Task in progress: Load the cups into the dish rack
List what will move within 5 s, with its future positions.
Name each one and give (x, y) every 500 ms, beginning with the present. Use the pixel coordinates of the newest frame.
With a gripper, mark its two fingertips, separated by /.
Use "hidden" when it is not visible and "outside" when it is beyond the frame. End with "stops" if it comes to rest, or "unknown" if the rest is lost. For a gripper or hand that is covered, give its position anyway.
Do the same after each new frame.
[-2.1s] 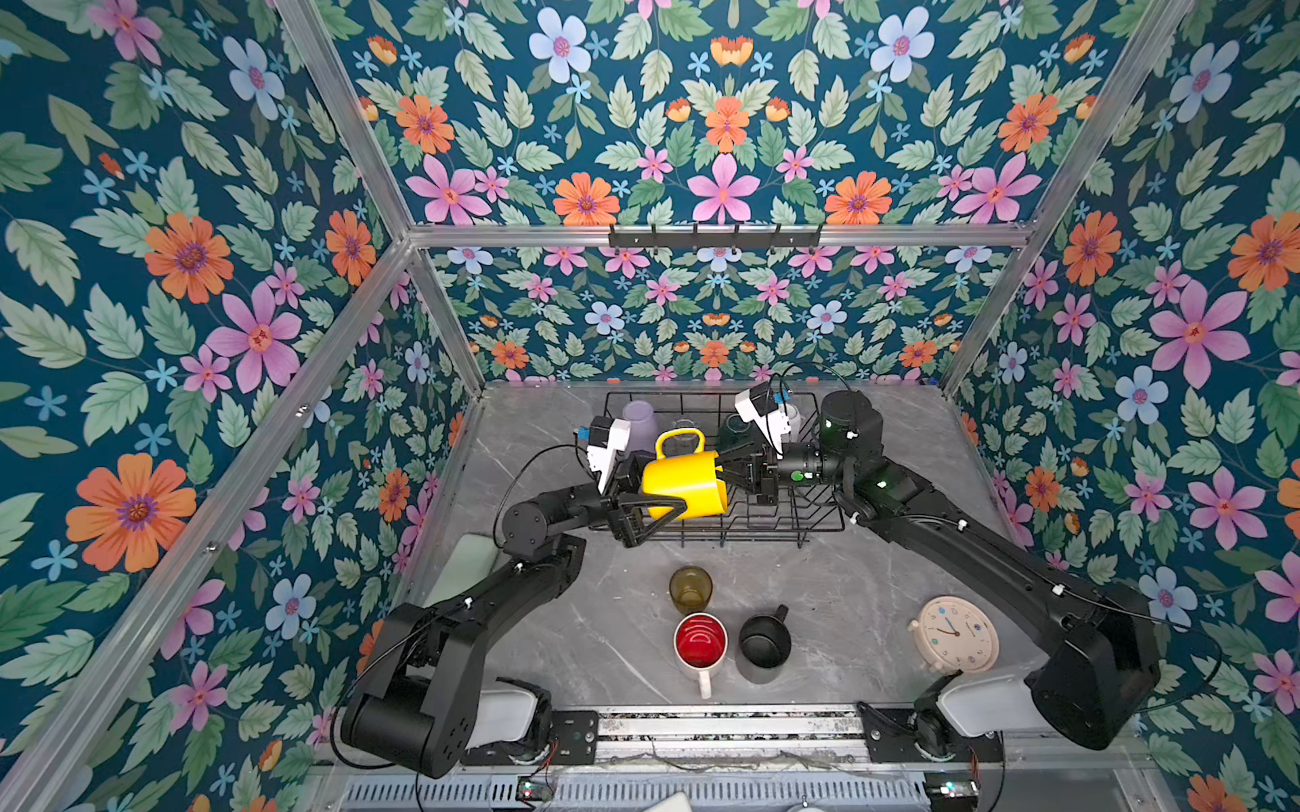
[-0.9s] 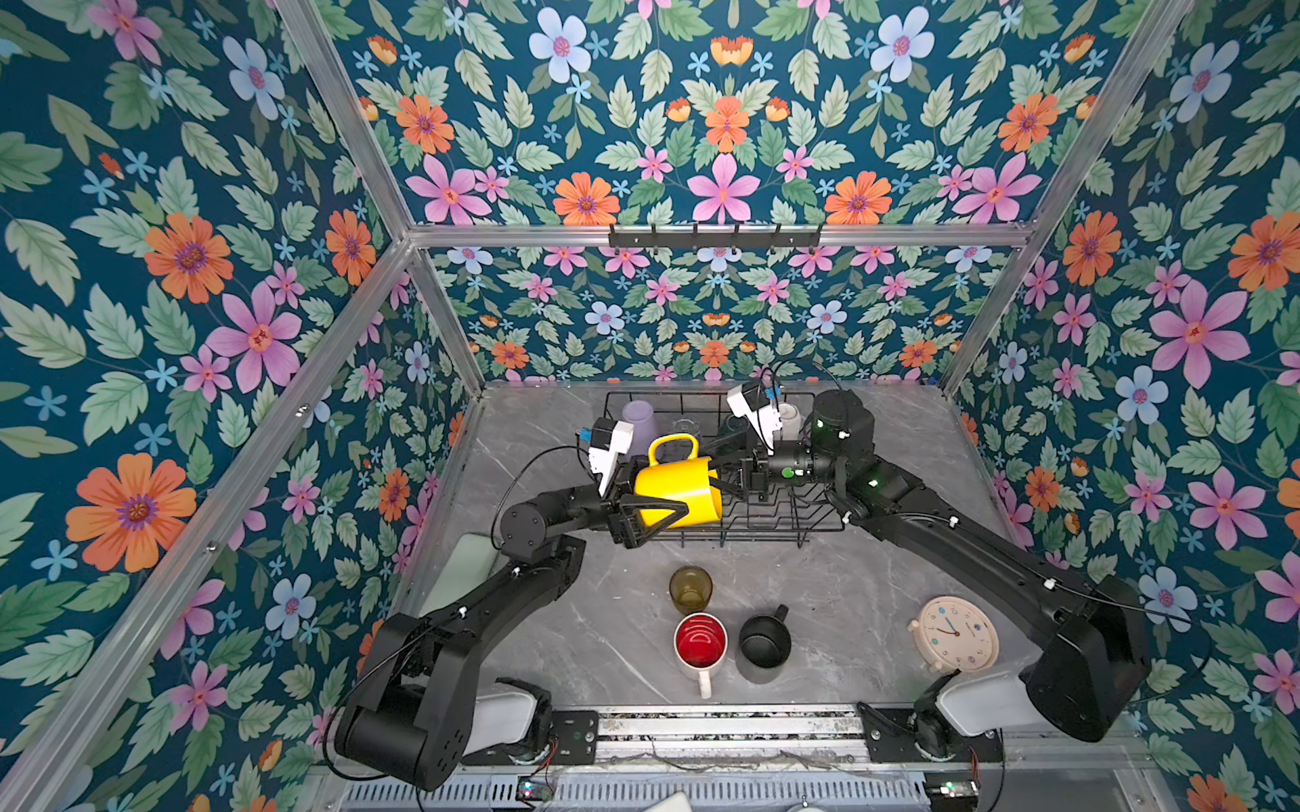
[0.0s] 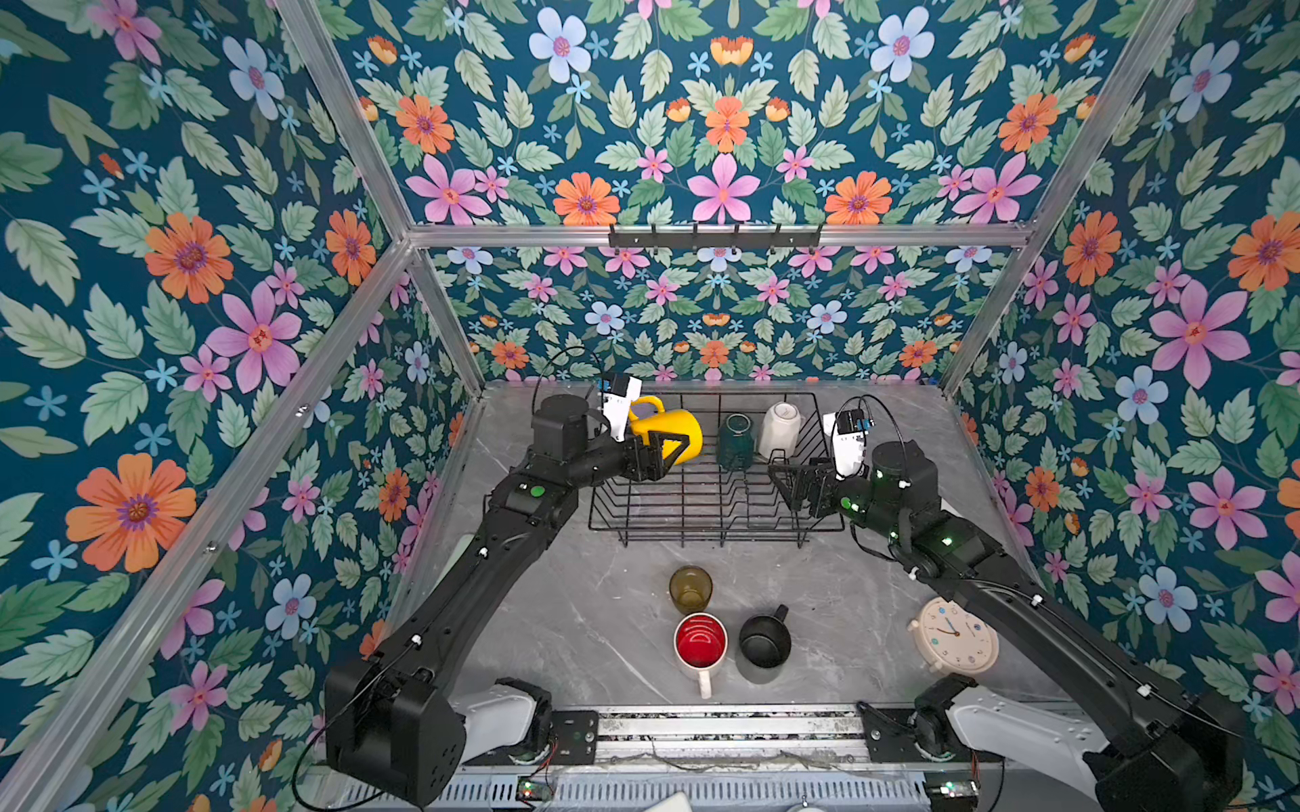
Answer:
yellow mug: (666, 434) (650, 461) (642, 475) (642, 487) stops
robot's left gripper: (658, 433)/(689, 440) (631, 458)/(672, 466) (623, 470)/(663, 480) (625, 481)/(663, 493) (627, 488)/(664, 500) (627, 488)/(663, 499) (620, 485)/(665, 497) (606, 458)/(656, 466) (592, 437)/(646, 437) stops
robot's right gripper: (770, 469)/(808, 462) (771, 475)/(811, 470) (775, 486)/(815, 480) (777, 489)/(817, 484) (776, 490)/(816, 484) (777, 491)/(817, 486) (776, 491)/(816, 486) (782, 506)/(824, 501) (781, 567)/(815, 560) (789, 627)/(819, 622) (771, 642)/(796, 639)

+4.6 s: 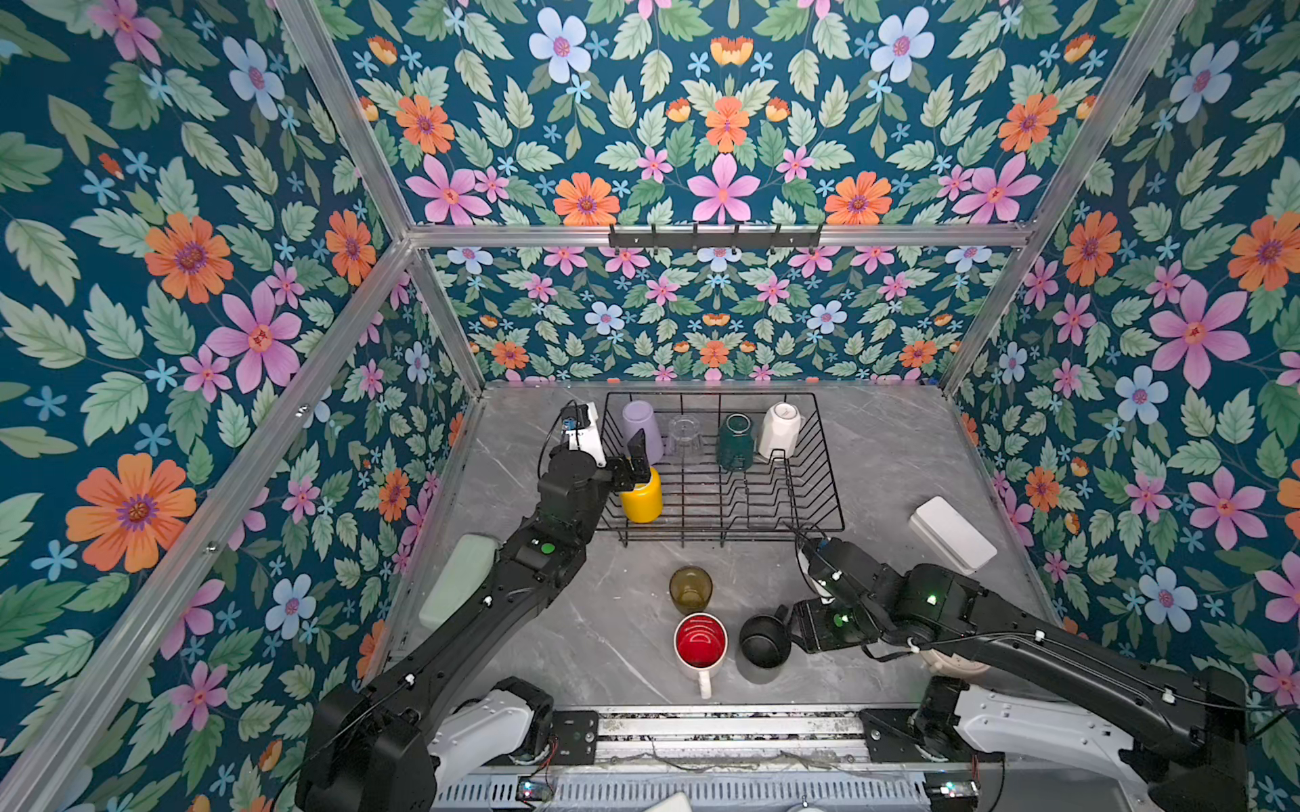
black mug: (764, 641) (764, 641) (764, 641) (768, 637) (787, 601) (792, 522) (762, 473) (735, 467) (715, 472) (708, 476) (708, 480)
robot's left gripper: (590, 436)/(643, 433) (588, 437)/(641, 435) (586, 438)/(639, 436) (580, 440)/(634, 436) (574, 444)/(627, 436) (636, 440)/(671, 452) (672, 454)/(689, 477) (680, 459)/(688, 490) stops
robot's right gripper: (787, 634)/(816, 629) (770, 646)/(795, 642) (770, 644)/(790, 640) (780, 637)/(784, 636) (817, 603)/(821, 602) (814, 524)/(817, 525) (781, 464)/(783, 463) (754, 455)/(755, 453) (732, 460)/(732, 458) (717, 460)/(718, 457) (717, 461)/(719, 457)

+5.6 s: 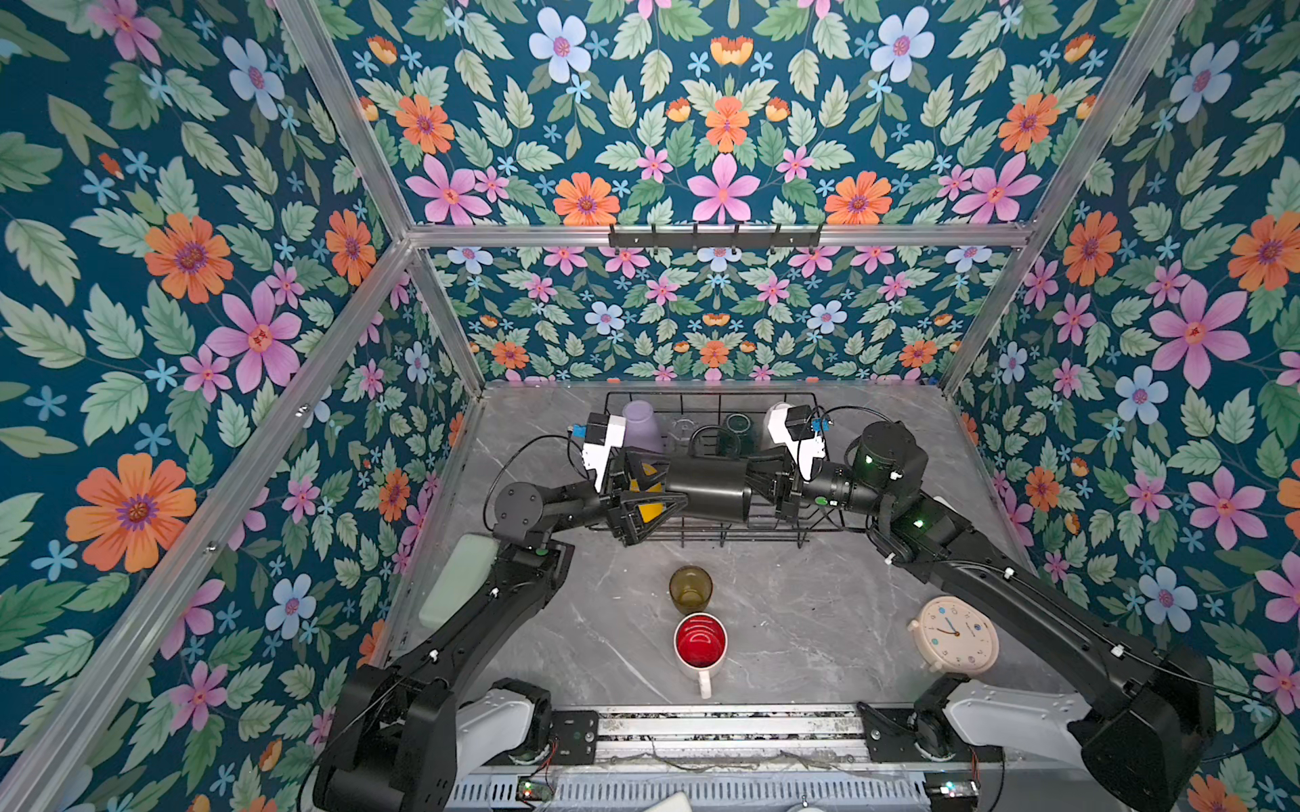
black mug: (707, 485) (691, 493) (672, 491) (668, 490) (671, 482) (667, 455) (674, 445) (689, 459) (691, 476) (691, 486) (690, 490)
robot's left gripper: (683, 461)/(686, 498) (687, 467)/(687, 507) (688, 471)/(687, 509) (690, 477)/(686, 509) (690, 473)/(688, 502) (668, 439)/(690, 459) (665, 435)/(702, 444) (676, 454)/(715, 465) (677, 472)/(714, 485) (675, 484)/(711, 497) (676, 488)/(712, 501)
robot's right gripper: (726, 468)/(727, 464) (708, 476)/(709, 472) (687, 473)/(688, 469) (684, 473)/(684, 469) (697, 472)/(705, 441) (753, 463)/(788, 443) (789, 470)/(831, 469) (794, 482)/(837, 482) stops

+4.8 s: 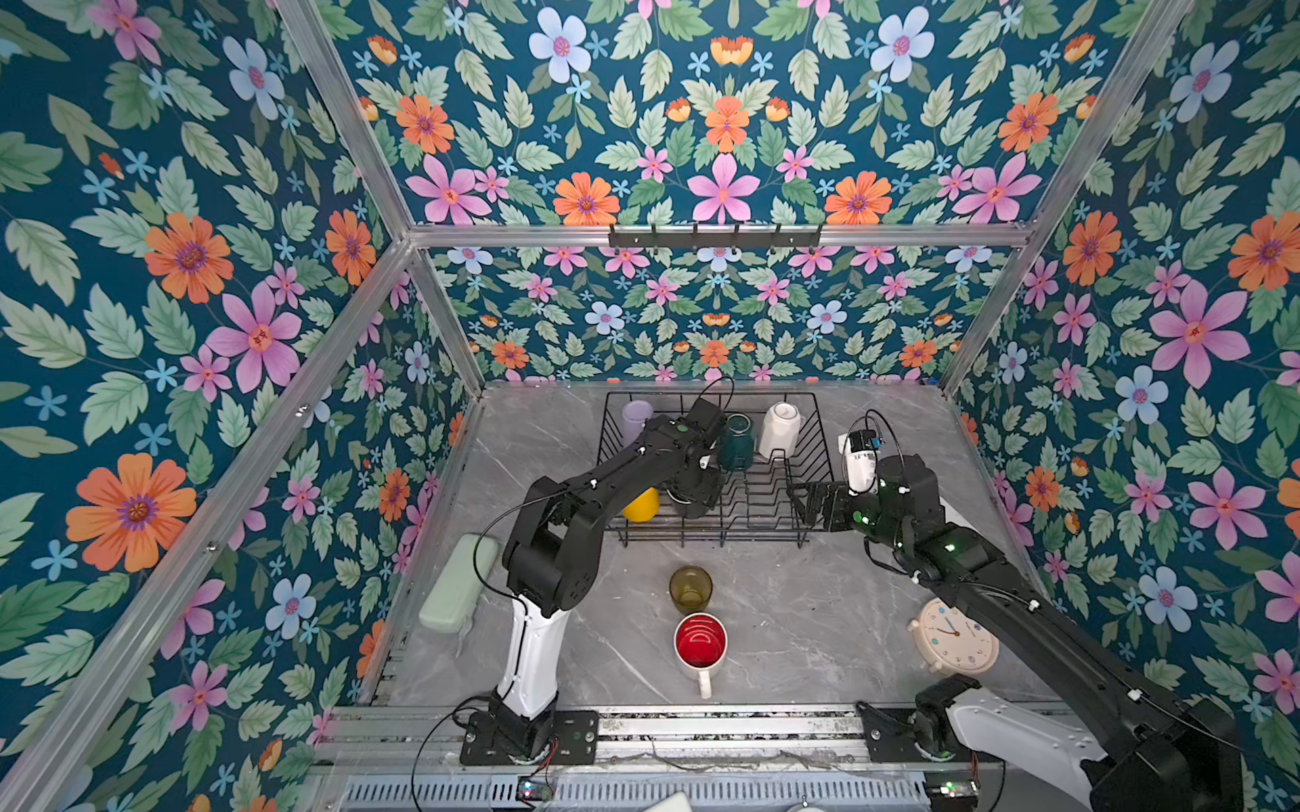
olive textured glass: (691, 589) (691, 589) (691, 589) (691, 589) (691, 589) (691, 589) (691, 589) (685, 577) (717, 526) (760, 481) (761, 476)
robot's left gripper: (676, 488)/(711, 501) (676, 488)/(711, 502) (673, 481)/(716, 497) (658, 450)/(706, 465) (586, 447)/(644, 447) (539, 459)/(599, 447) (522, 466)/(582, 449) (511, 474)/(571, 452) (521, 469)/(579, 451) (648, 439)/(696, 470) (711, 472)/(732, 526)
robot's right gripper: (788, 489)/(831, 487) (787, 489)/(830, 487) (786, 489)/(829, 487) (784, 494)/(824, 491) (741, 543)/(777, 530) (700, 577)/(734, 562) (696, 575)/(714, 567) (698, 569)/(702, 568) (732, 521)/(735, 520) (771, 483)/(772, 484) (774, 471)/(774, 472)

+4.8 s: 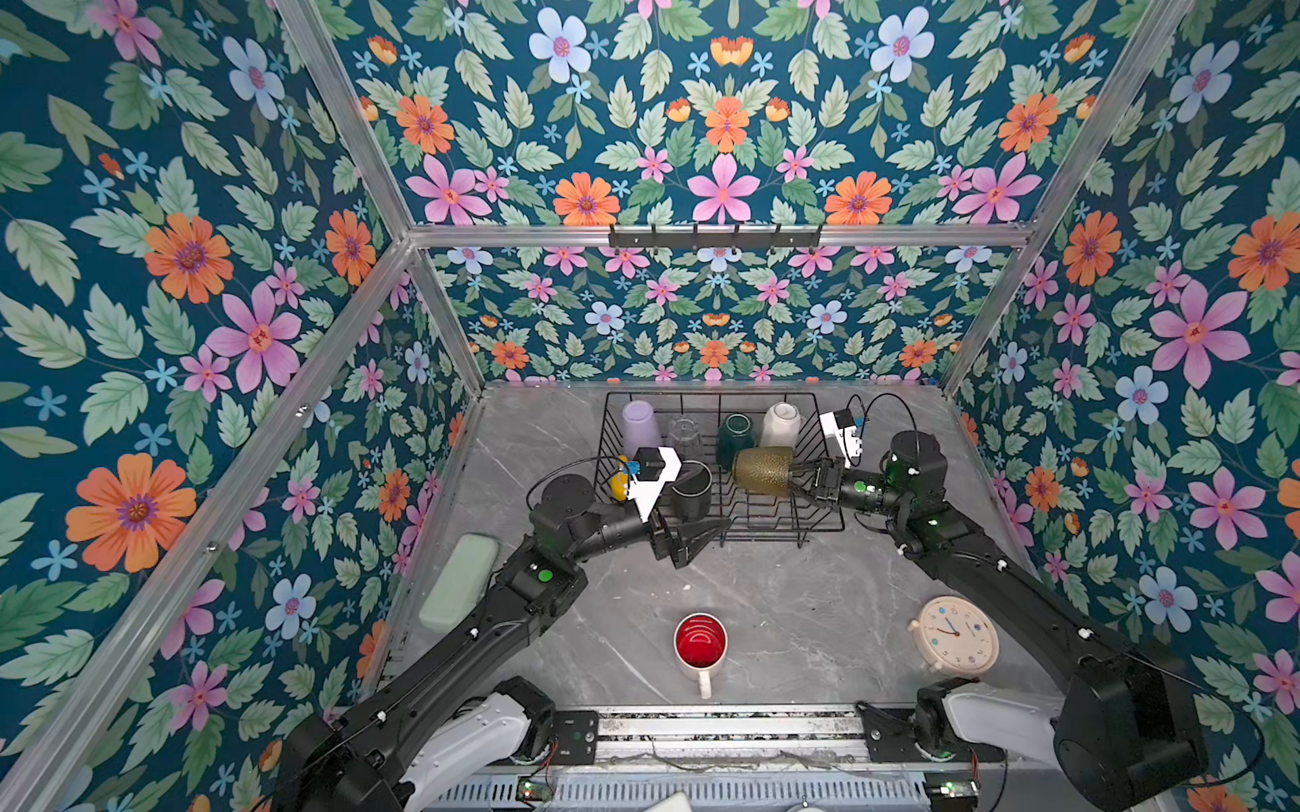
olive textured glass: (764, 471) (756, 487) (740, 496) (725, 496) (721, 494) (719, 492) (719, 471) (723, 451) (735, 449) (742, 462) (740, 473)
robot's left gripper: (702, 468)/(729, 519) (717, 471)/(732, 522) (723, 476)/(730, 522) (727, 481)/(730, 523) (725, 480)/(730, 515) (724, 478)/(729, 513) (717, 468)/(726, 506) (709, 432)/(732, 453) (720, 439)/(748, 455) (729, 455)/(758, 471) (728, 468)/(757, 483)
robot's right gripper: (774, 472)/(774, 473) (762, 484)/(762, 484) (743, 494)/(743, 494) (728, 492)/(728, 492) (721, 490)/(721, 490) (719, 488)/(719, 488) (760, 469)/(762, 474) (803, 472)/(829, 481) (818, 474)/(852, 486) (822, 481)/(858, 492) (823, 484)/(860, 494)

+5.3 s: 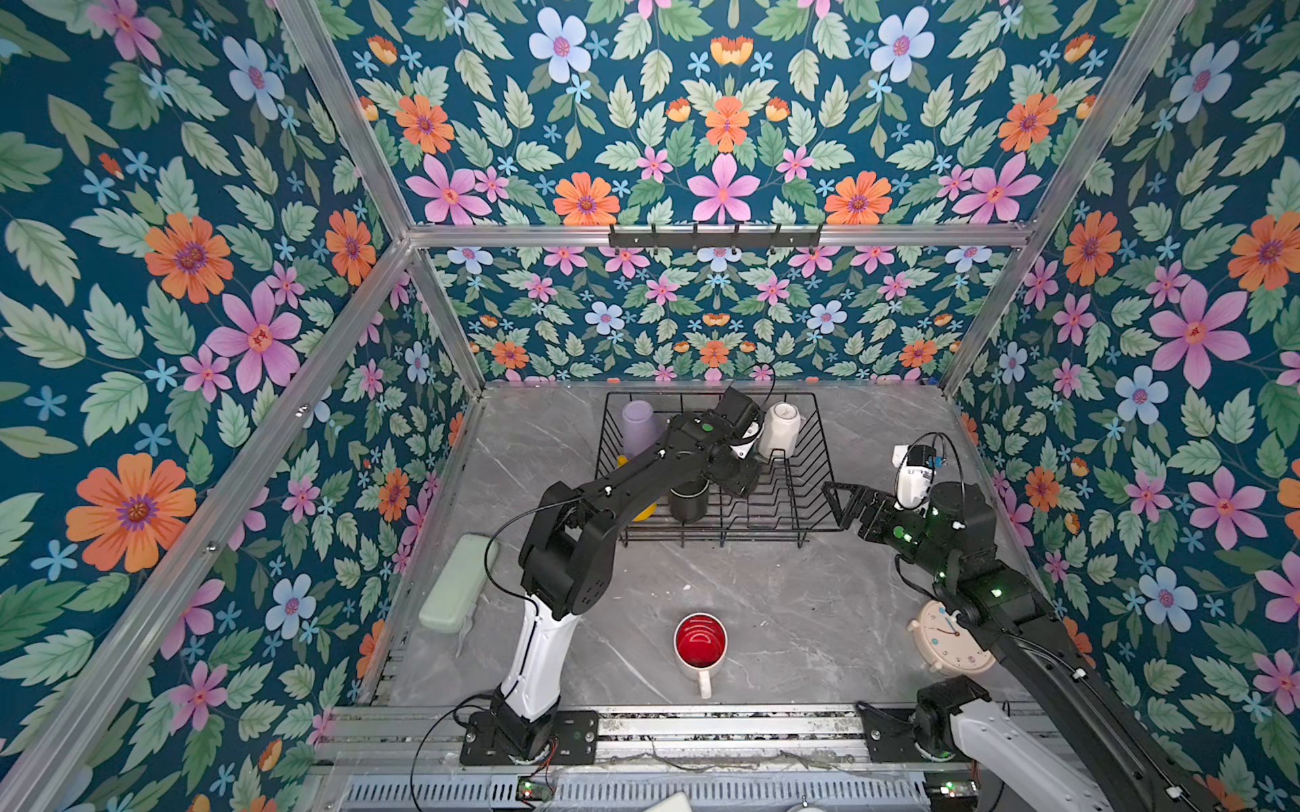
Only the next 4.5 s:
white mug with red interior: (701, 646) (701, 646) (701, 646) (701, 646) (701, 646) (701, 646) (701, 646) (702, 639) (706, 624) (756, 537)
robot's left gripper: (725, 472)/(754, 487) (725, 476)/(753, 491) (719, 472)/(755, 492) (683, 438)/(729, 452) (577, 445)/(631, 435) (532, 468)/(577, 442) (527, 472)/(572, 446) (522, 476)/(566, 448) (518, 482)/(561, 453) (574, 449)/(619, 441)
robot's right gripper: (824, 486)/(861, 496) (824, 489)/(861, 500) (823, 490)/(859, 502) (814, 493)/(847, 501) (755, 557)/(785, 549) (720, 618)/(746, 601) (711, 630)/(730, 617) (712, 629)/(717, 625) (718, 622)/(721, 620) (779, 524)/(781, 525)

